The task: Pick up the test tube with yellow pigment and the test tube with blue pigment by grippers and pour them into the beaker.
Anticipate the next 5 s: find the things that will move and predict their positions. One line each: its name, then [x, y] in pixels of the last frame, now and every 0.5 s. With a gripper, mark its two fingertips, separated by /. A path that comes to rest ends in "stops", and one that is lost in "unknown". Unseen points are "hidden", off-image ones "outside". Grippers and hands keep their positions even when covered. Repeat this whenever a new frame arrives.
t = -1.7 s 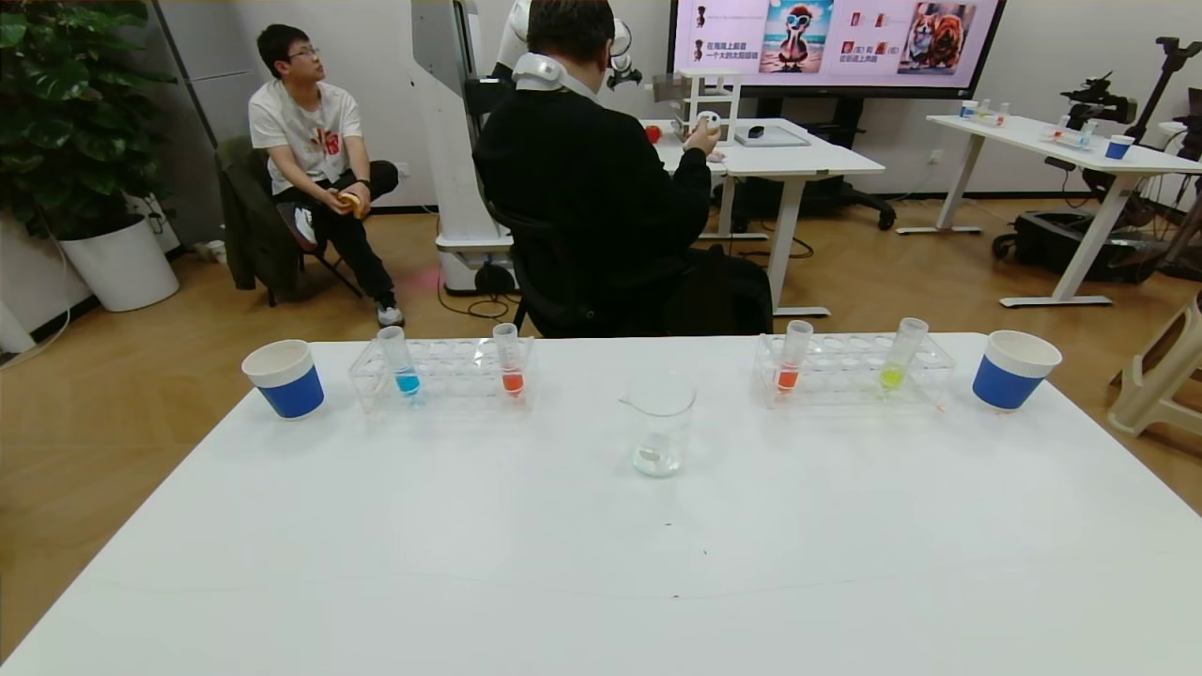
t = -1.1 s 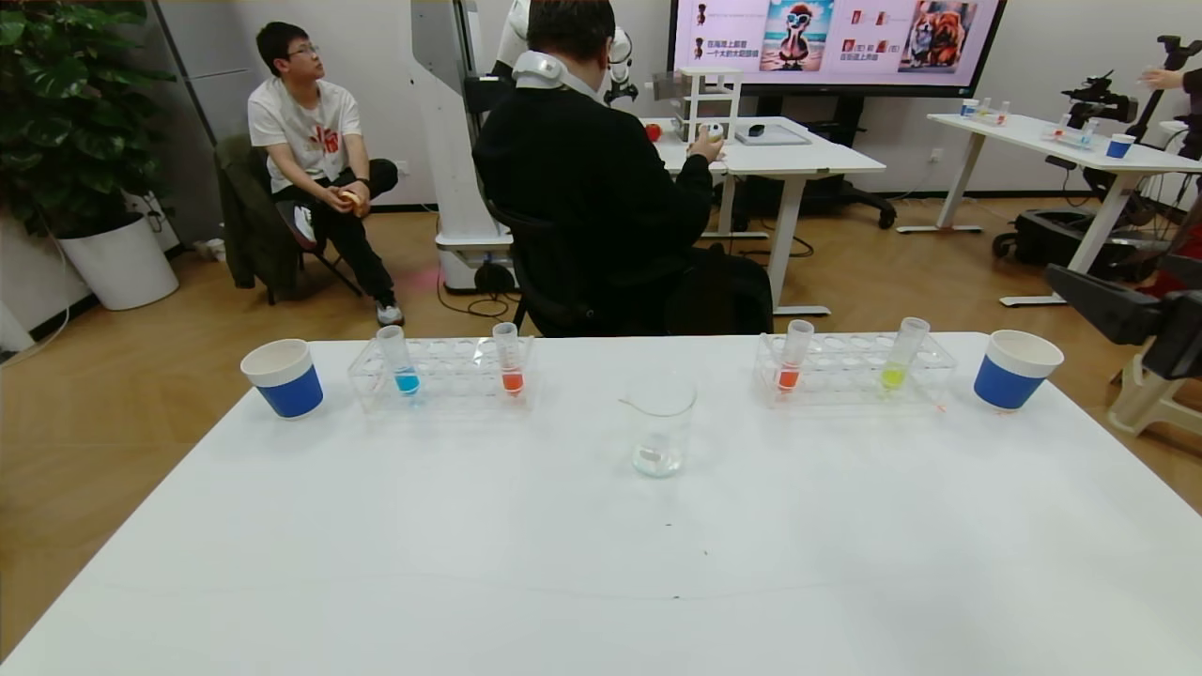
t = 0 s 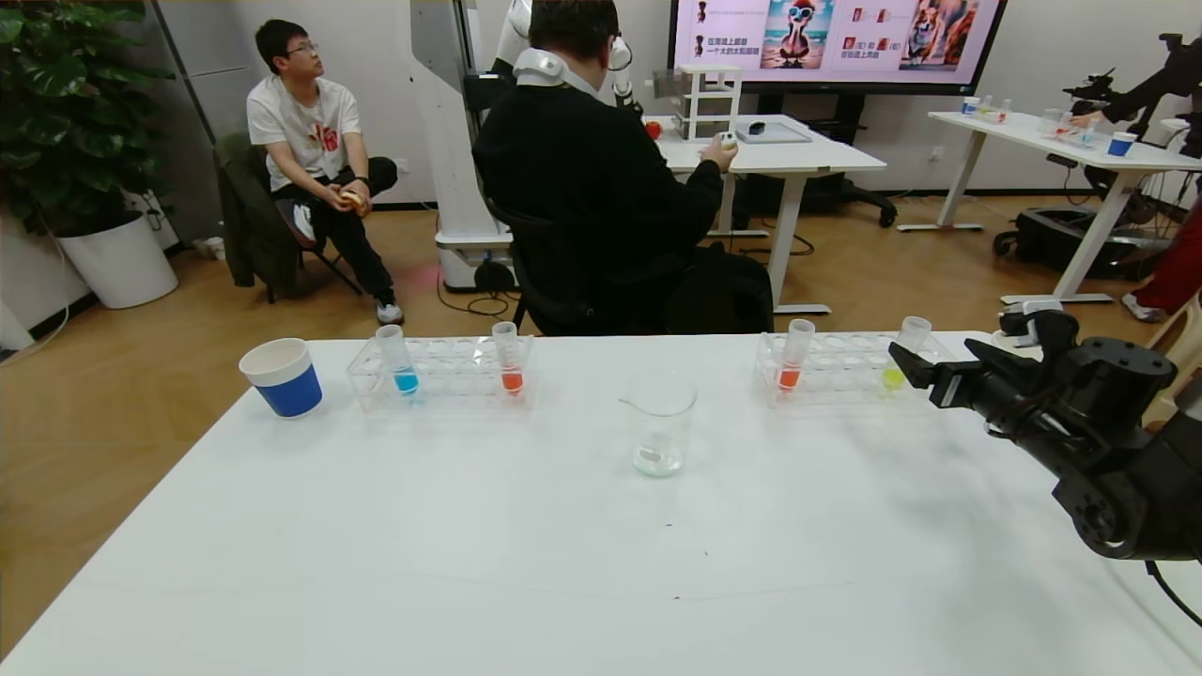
test tube with yellow pigment: [903, 357] [903, 357] [904, 356] [906, 354] [919, 332] [928, 308] [882, 279] [808, 262] [749, 271] [692, 281] [684, 296]
right gripper: [888, 344]/[965, 340] [874, 334]/[947, 329] [870, 326]/[934, 323] [881, 319]/[929, 321] [895, 298]/[937, 301] [903, 274]/[946, 277] [856, 247]/[898, 246] [778, 238]/[816, 229] [713, 262]/[745, 242] [653, 285]/[677, 255] [644, 304]/[660, 274]

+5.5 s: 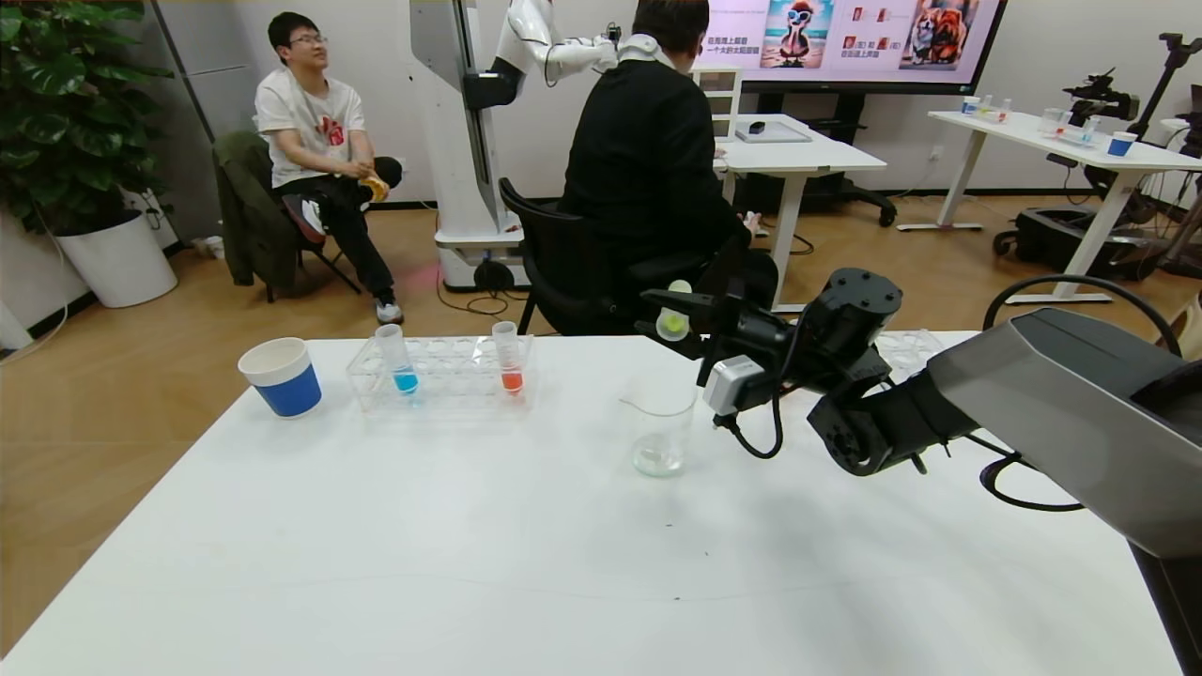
test tube with yellow pigment: [674, 312] [672, 312] [672, 313] [678, 301] [688, 281] [698, 260] [809, 256] [927, 254] [994, 270] [1043, 290] [1033, 321]
right gripper: [635, 325]/[642, 295] [630, 327]/[638, 296] [632, 329]/[638, 300] [639, 314]/[648, 286] [649, 287]/[664, 258] [659, 259]/[681, 231] [779, 235]/[811, 219] [908, 212]/[949, 209] [976, 232]/[1017, 231] [1026, 258]/[1066, 257] [1015, 287]/[1053, 285]

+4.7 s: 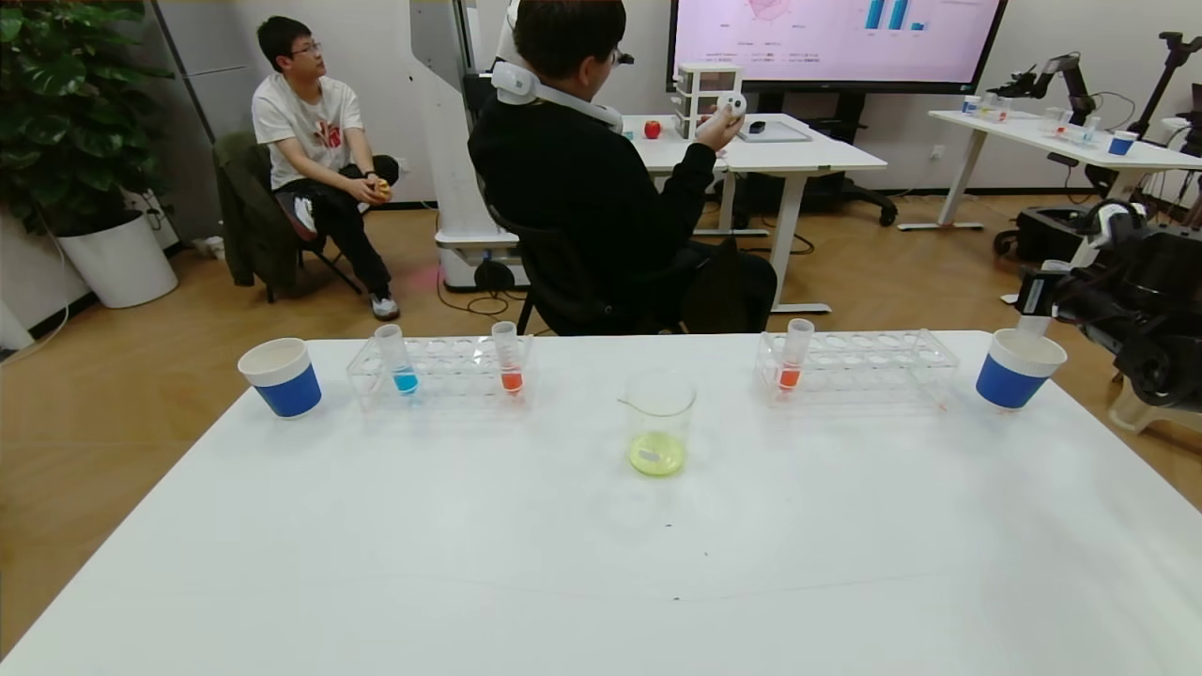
test tube with yellow pigment: [1040, 306] [1026, 334] [1016, 352] stops
right gripper: [1024, 276]/[1063, 274] [1007, 296]/[1045, 295] [989, 305]/[1050, 306] [962, 293]/[1045, 295] [935, 270]/[1024, 272] outside outside outside outside outside outside

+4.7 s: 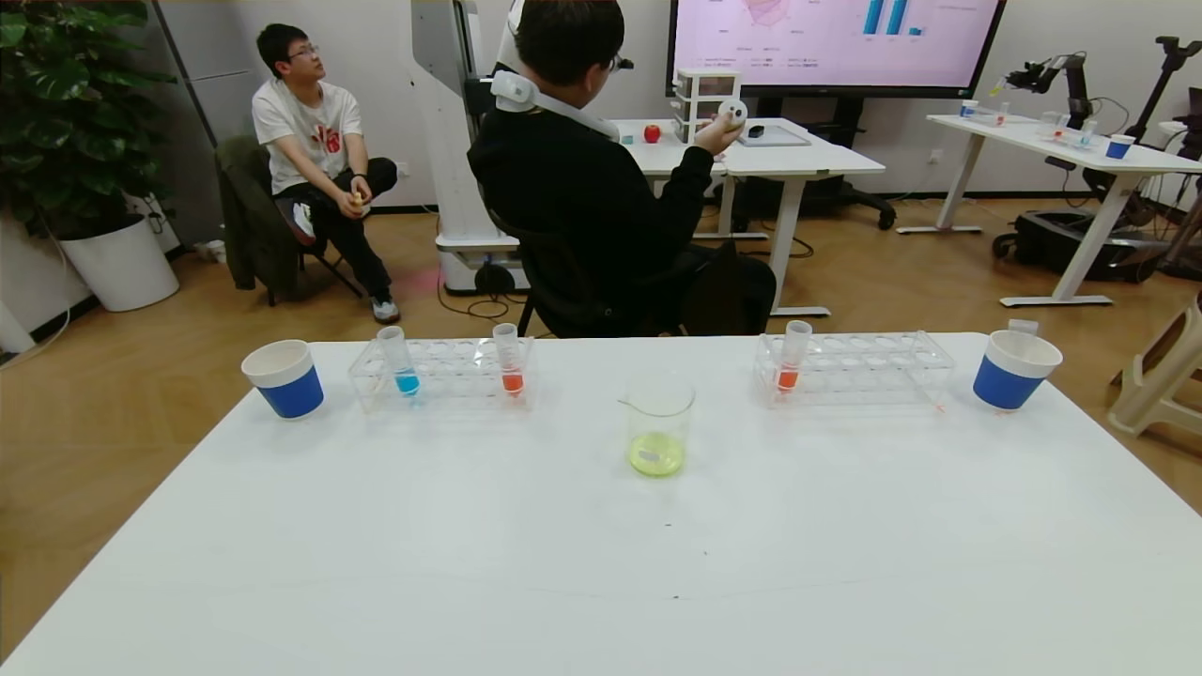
left gripper: outside outside outside outside [306, 302]/[404, 304] [350, 343]/[437, 340] [360, 348]/[444, 343] [360, 339]/[443, 334] [360, 332]/[442, 327] [371, 328]/[426, 321] [380, 327]/[414, 320]

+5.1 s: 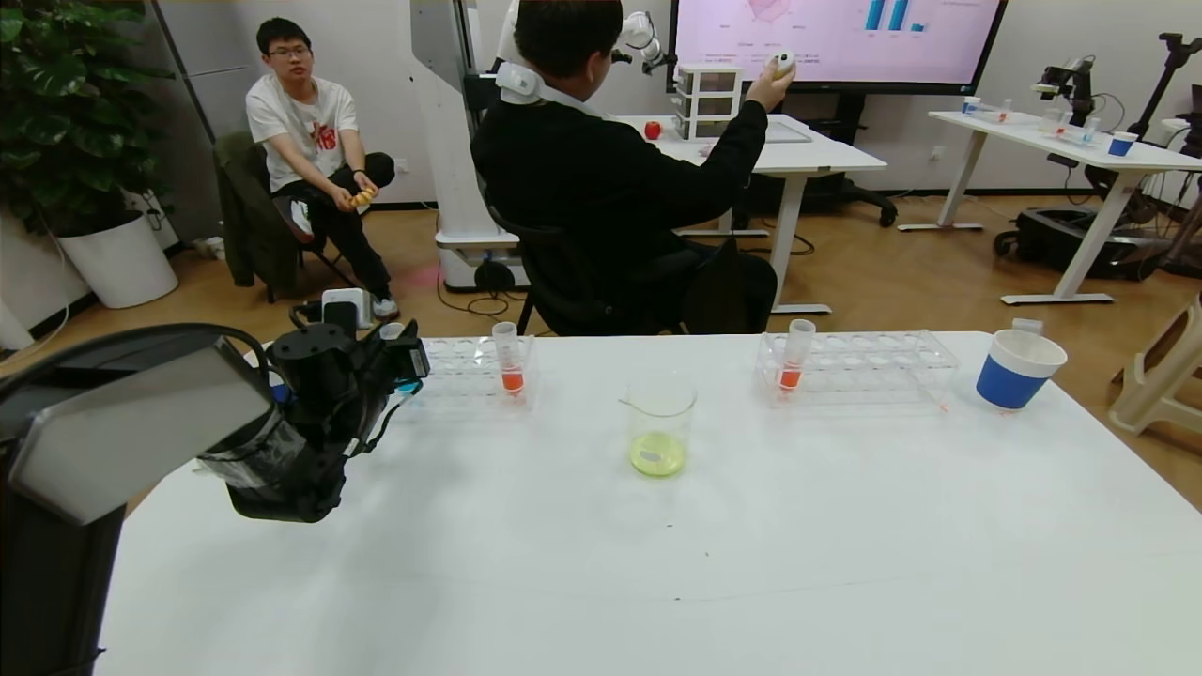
test tube with blue pigment: [400, 361] [396, 320] [415, 284] [481, 289] [547, 295] [609, 301] [620, 311] [632, 321] stops
left gripper: [381, 327]/[415, 319] [377, 286]/[413, 281] [396, 246]/[432, 240] [480, 252]/[511, 260] [564, 258]/[590, 279] [643, 264]/[664, 298] [657, 284]/[672, 316] [670, 304]/[680, 335] [678, 316]/[685, 346] stops

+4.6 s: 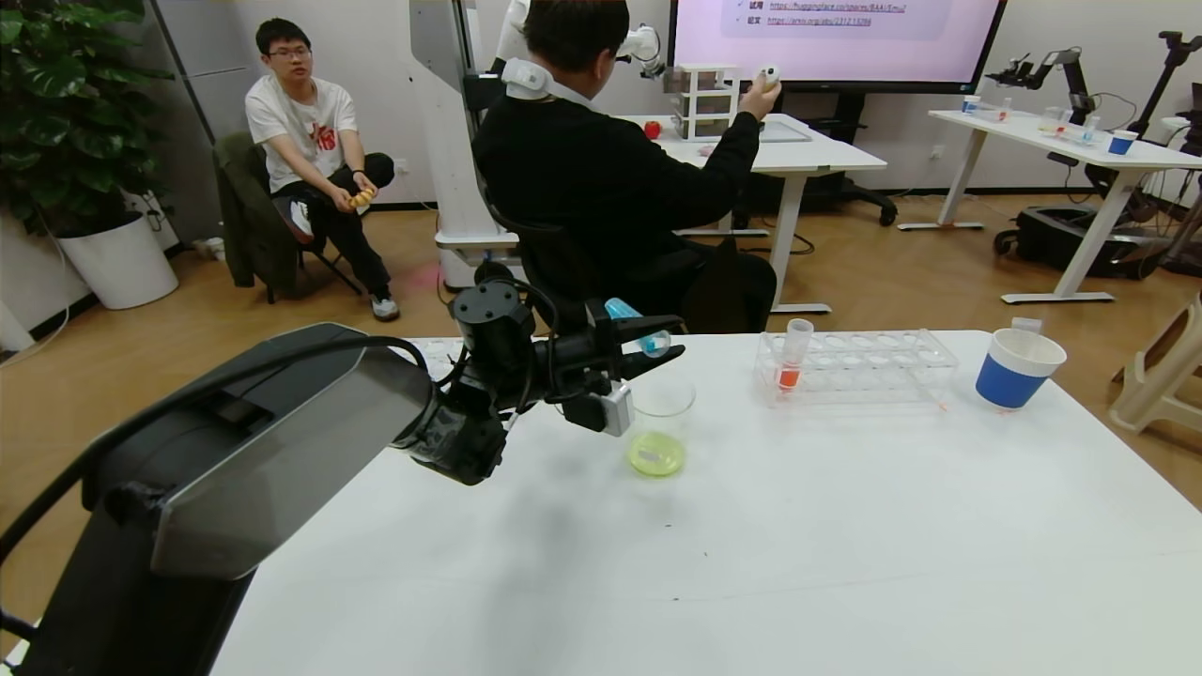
test tube with blue pigment: [637, 327] [633, 328] [630, 329] [624, 326] [606, 305] [589, 284] [545, 256] [454, 235] [332, 235] [254, 271] [257, 302]
left gripper: [678, 319]/[684, 349] [677, 323]/[680, 351] [675, 327]/[677, 353] [668, 324]/[671, 348] [639, 292]/[654, 316] [609, 261]/[637, 284] [546, 221]/[588, 231] [451, 193]/[496, 195] [321, 180]/[363, 177] [240, 222]/[283, 214] [240, 255]/[280, 248]

